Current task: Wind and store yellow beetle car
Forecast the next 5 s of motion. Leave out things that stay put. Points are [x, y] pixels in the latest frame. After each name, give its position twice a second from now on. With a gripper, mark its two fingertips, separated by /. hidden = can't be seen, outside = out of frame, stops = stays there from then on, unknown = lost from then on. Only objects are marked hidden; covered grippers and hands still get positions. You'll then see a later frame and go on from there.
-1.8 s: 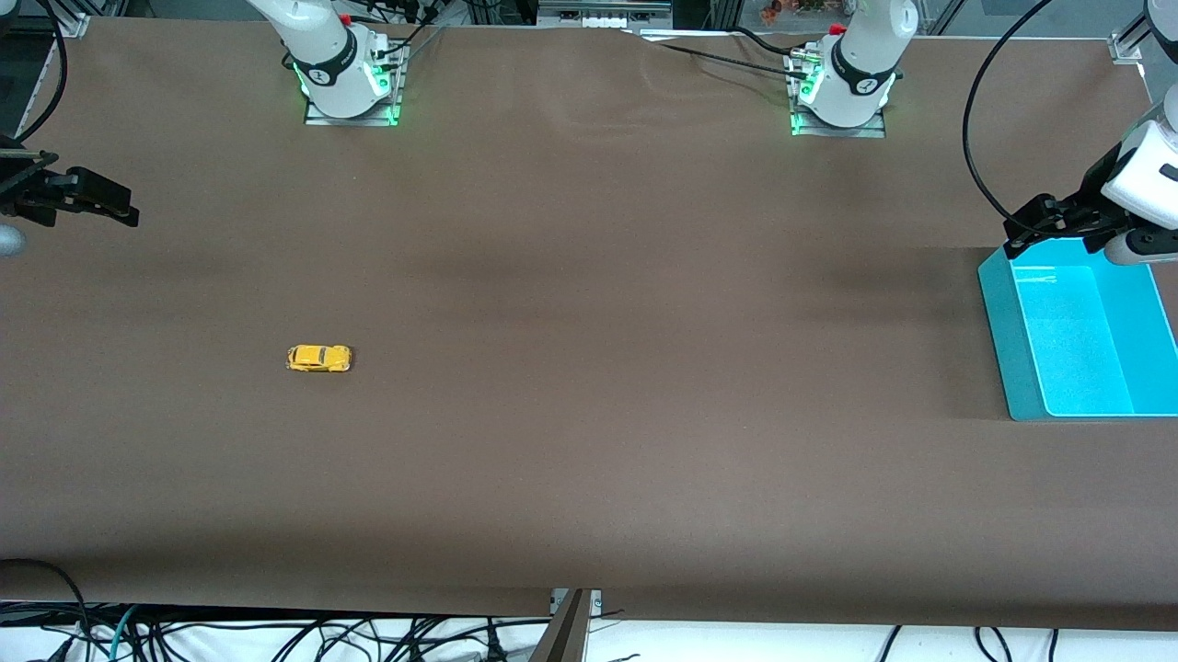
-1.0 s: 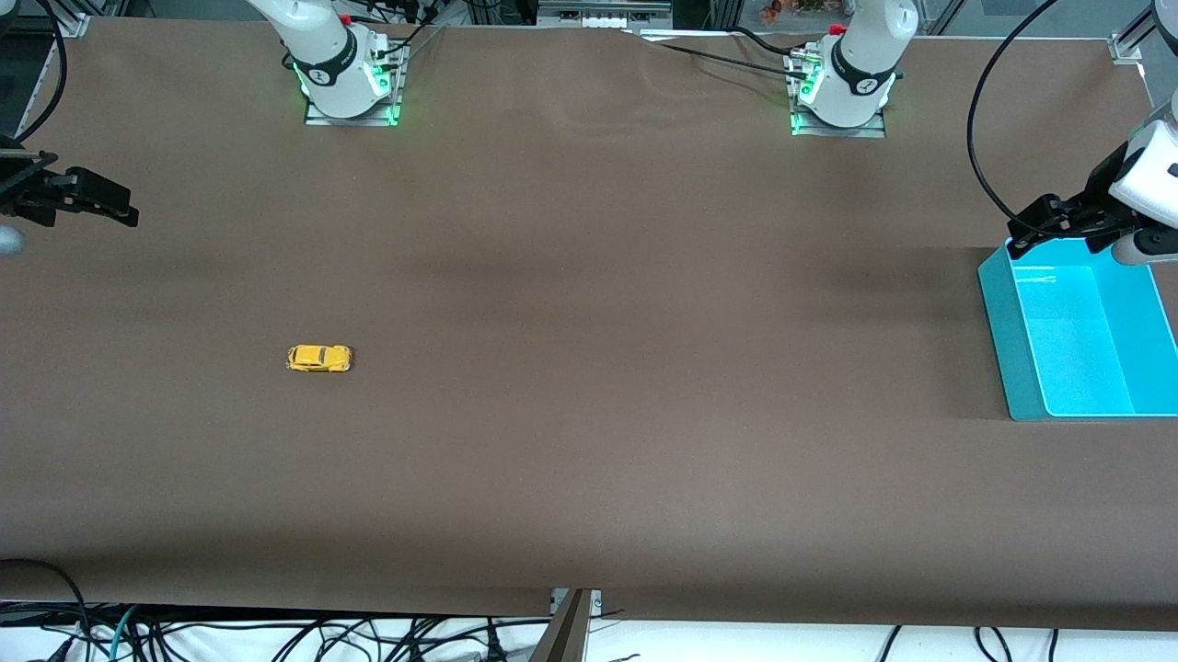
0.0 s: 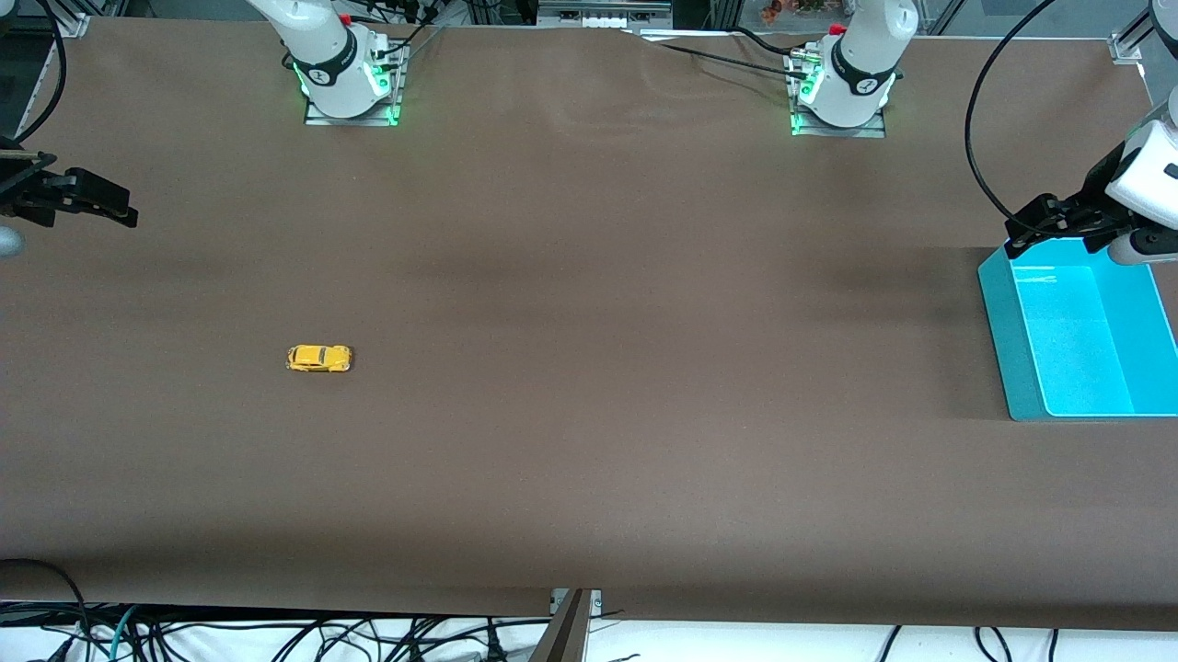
yellow beetle toy car: [320, 359] [320, 359] [320, 359] [320, 359] [320, 359] [320, 359] [320, 359] [319, 360] [303, 362] [255, 365] [235, 366]
robot's right gripper: [56, 220]/[131, 219] [116, 232]/[190, 225] [154, 250]/[223, 235] [204, 326]/[250, 281] [270, 353]/[294, 304] [298, 371]/[310, 324] [309, 379]/[317, 334] [312, 371]/[315, 347] [312, 369]/[313, 350] [256, 373]/[257, 354] [209, 375]/[212, 357]

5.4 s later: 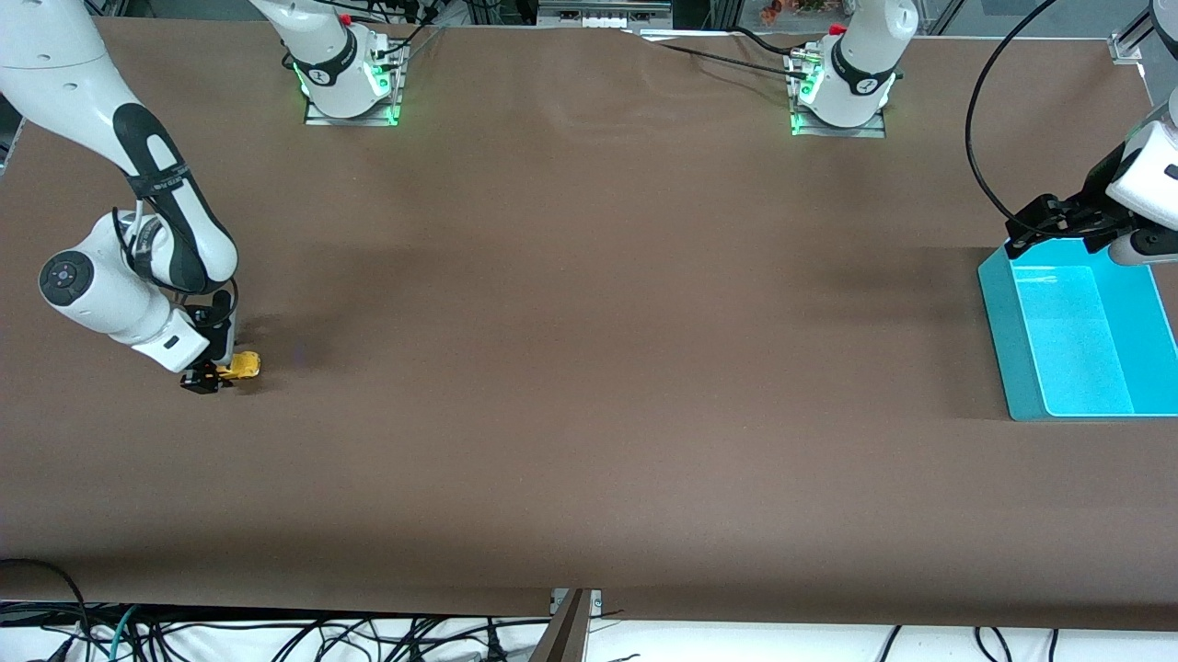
yellow beetle toy car: [228, 366] [368, 356] [640, 345] [751, 339] [863, 332] [952, 327] [952, 327] [952, 327] [952, 327] [952, 327] [963, 319]
robot's left gripper: [1017, 250]/[1089, 243] [1016, 250]/[1088, 244] [1014, 252]/[1086, 246] [1016, 252]/[1088, 246] [998, 240]/[1069, 237] [961, 245]/[1026, 264] [971, 256]/[1013, 295] [943, 289]/[964, 333] [945, 308]/[957, 352] [950, 306]/[958, 341] [956, 312]/[960, 336]
robot's right gripper: [227, 384]/[230, 347] [228, 393]/[232, 349] [221, 399]/[227, 353] [190, 402]/[212, 353] [172, 383]/[215, 342] [145, 345]/[202, 327] [108, 306]/[172, 292] [58, 279]/[132, 267] [58, 263]/[135, 254] stops

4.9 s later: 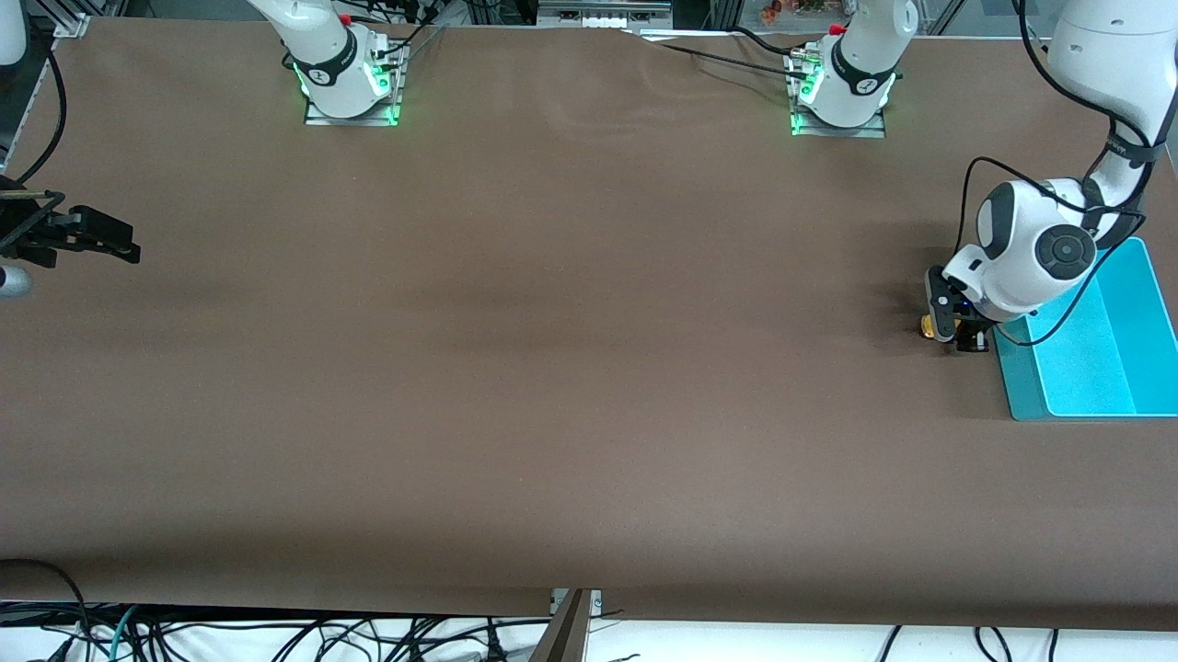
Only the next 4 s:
yellow beetle toy car: [952, 327] [999, 296] [1062, 292] [1060, 326] [1058, 331] hidden hidden [1058, 331] [1058, 331]
robot's left gripper: [951, 316]/[956, 340] [1002, 278]/[1005, 305] [1068, 277]/[1072, 304] [1058, 315]/[1062, 340] [1096, 306]/[1109, 355] [1101, 278]/[1129, 334] [988, 287]/[1042, 328] [935, 287]/[1002, 306] [951, 267]/[1020, 278]

